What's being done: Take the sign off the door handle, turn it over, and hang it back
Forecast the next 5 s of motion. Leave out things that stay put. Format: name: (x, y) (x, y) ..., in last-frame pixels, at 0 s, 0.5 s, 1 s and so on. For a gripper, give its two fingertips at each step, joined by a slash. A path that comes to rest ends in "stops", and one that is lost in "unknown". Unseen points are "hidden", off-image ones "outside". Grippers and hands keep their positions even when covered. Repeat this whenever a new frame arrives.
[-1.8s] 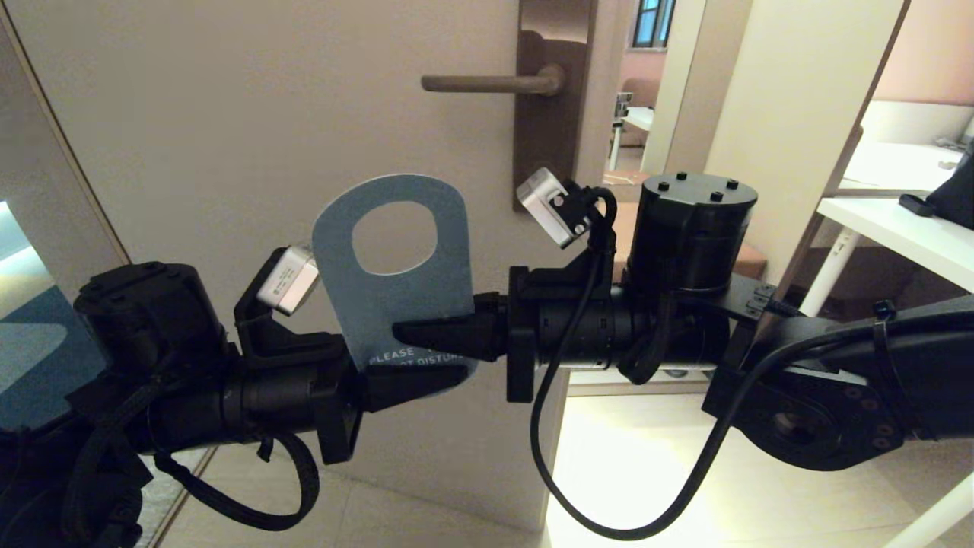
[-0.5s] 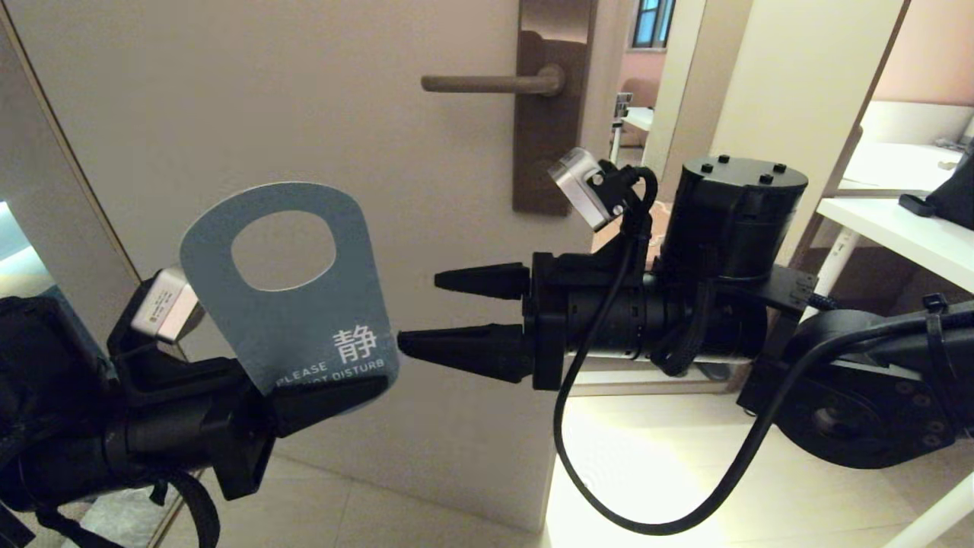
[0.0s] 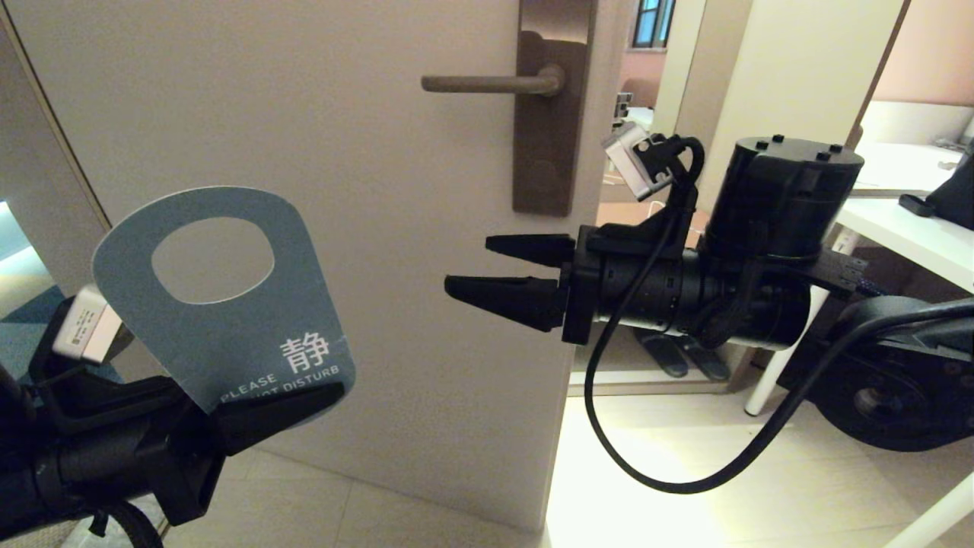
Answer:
double-sided door hanger sign: (230, 307) (179, 291) (170, 291) (166, 284) (152, 286) (127, 302) (110, 303) (91, 273) (64, 243) (57, 192) (140, 134)
robot's left gripper: (338, 384)/(338, 390) (304, 366)/(305, 371) (291, 362)/(293, 366) (287, 353)/(290, 358) (279, 354)/(281, 359) (257, 372)/(259, 377) (234, 370)/(238, 376) (230, 362)/(234, 367) (172, 308)/(178, 310) (165, 276)/(170, 277) (232, 212)/(237, 213)
robot's right gripper: (442, 278)/(488, 236) (521, 263)/(545, 240) (626, 229)/(627, 229) (778, 283)/(779, 283) (854, 442)/(855, 442) outside outside outside stops

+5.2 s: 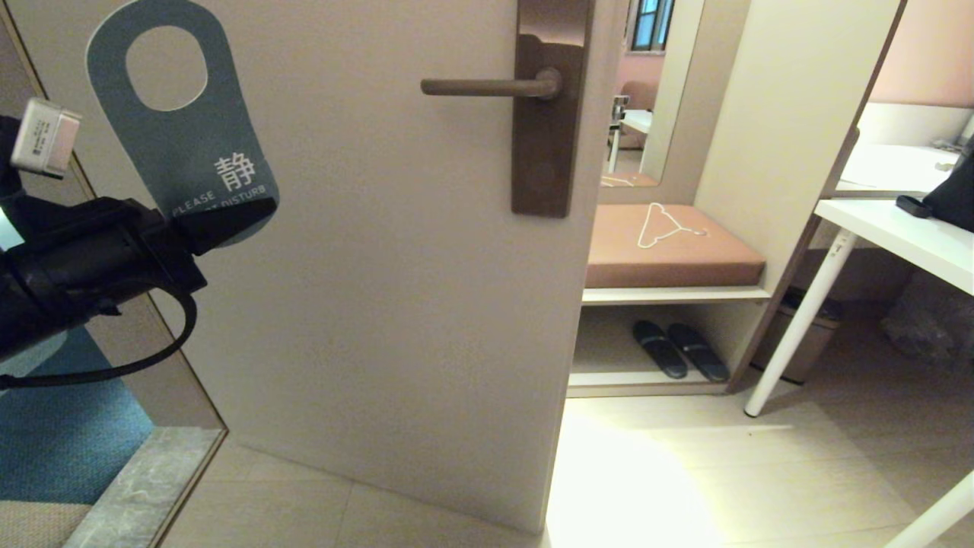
double-sided door hanger sign: (183, 122) (227, 115) (267, 110) (306, 105) (336, 106) (365, 107) (390, 108) (397, 110) (403, 111) (421, 125) (434, 128)
robot's left gripper: (264, 207)/(268, 209) (291, 191)/(296, 192) (317, 179)/(322, 180) (346, 178)/(350, 180) (366, 178)/(372, 179) (378, 172)/(384, 174) (398, 175)/(403, 176) (398, 171)/(404, 172) (411, 174)/(417, 175) (424, 182)/(429, 183) (430, 183)/(435, 185)

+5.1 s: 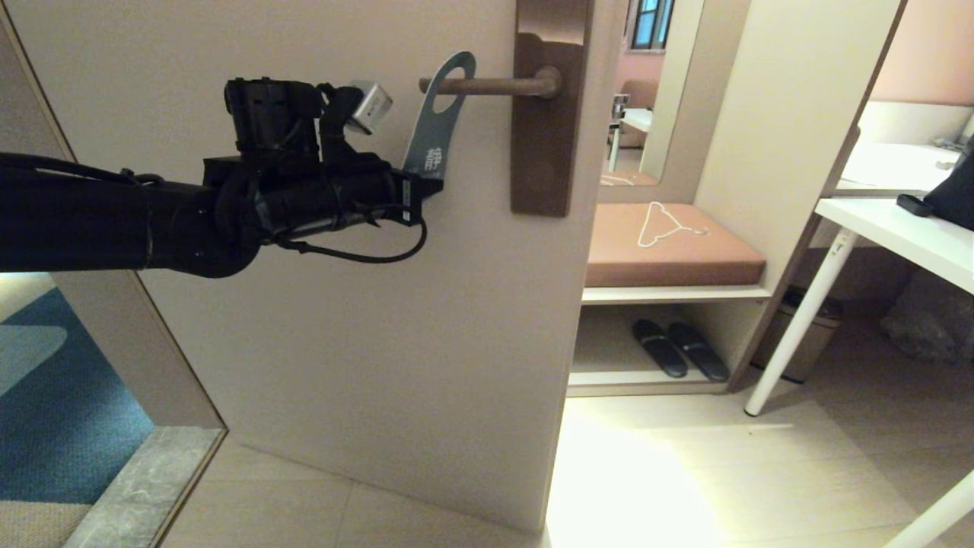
double-sided door hanger sign: (435, 128) (457, 135) (450, 141) (442, 147) (444, 148) (443, 148) (441, 148) (446, 148) (469, 146) (483, 146) (485, 146)
robot's left gripper: (433, 184)/(438, 185) (456, 195)/(461, 197) (442, 203)/(479, 215) (413, 208)/(466, 226) (352, 192)/(398, 204) (366, 178)/(367, 179) (401, 155)/(402, 155) (435, 158)/(437, 159) (465, 150)/(466, 150) (495, 157)/(497, 157) (501, 157)/(503, 158)

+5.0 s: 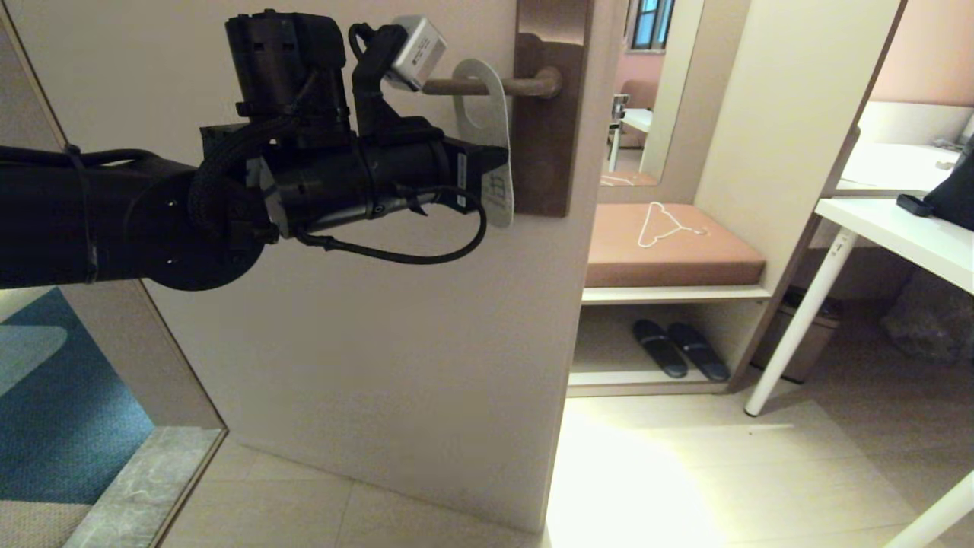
double-sided door hanger sign: (485, 146) (471, 149) (480, 149) (490, 149) (513, 150) (533, 149) stops
robot's left gripper: (501, 157)/(503, 158) (451, 160)/(452, 160) (463, 154)/(464, 154) (483, 152)/(484, 153) (505, 157)/(507, 157) (529, 162)/(530, 162) (547, 147)/(549, 148) (549, 155)/(551, 155) (526, 160)/(528, 160) (427, 189)/(428, 190) (292, 203)/(293, 203)

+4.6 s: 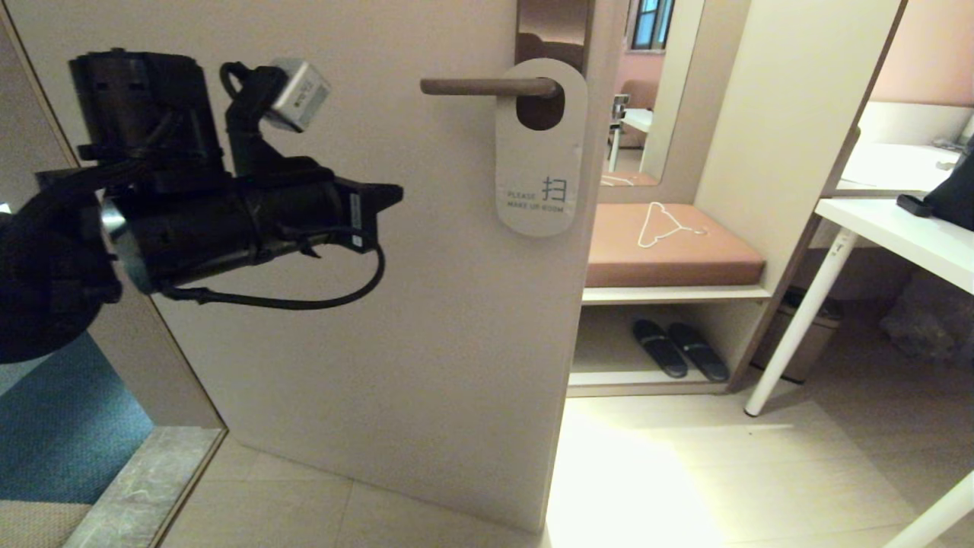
robot's left gripper: (398, 194)/(399, 195) (274, 209)/(276, 209) (196, 322)/(198, 323) (96, 506)/(98, 507) outside outside stops

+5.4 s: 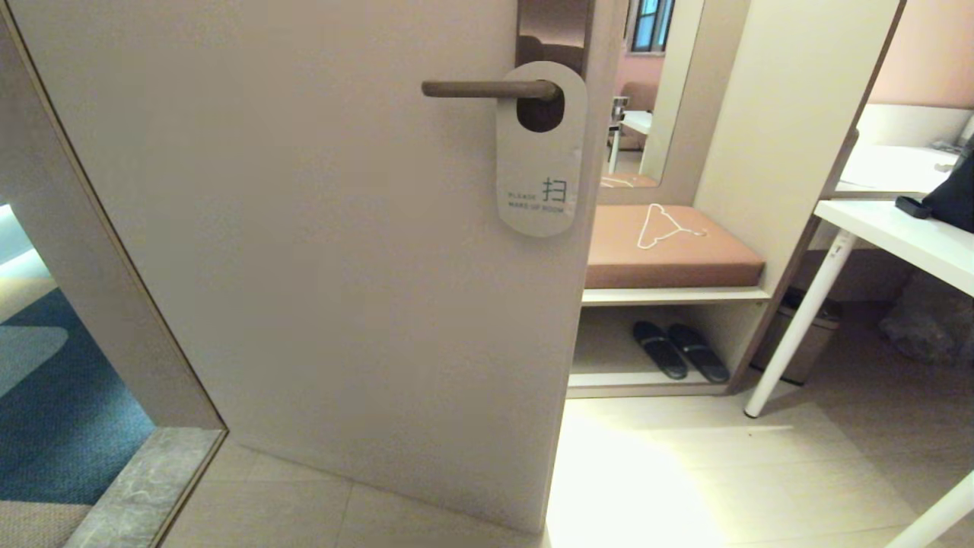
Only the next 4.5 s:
robot's right gripper: outside outside outside (807, 189)/(806, 188) (703, 179)/(704, 171) (621, 224)/(626, 197) (603, 212)/(612, 183) (571, 193)/(581, 165) (549, 197)/(561, 168) (545, 186)/(559, 156)

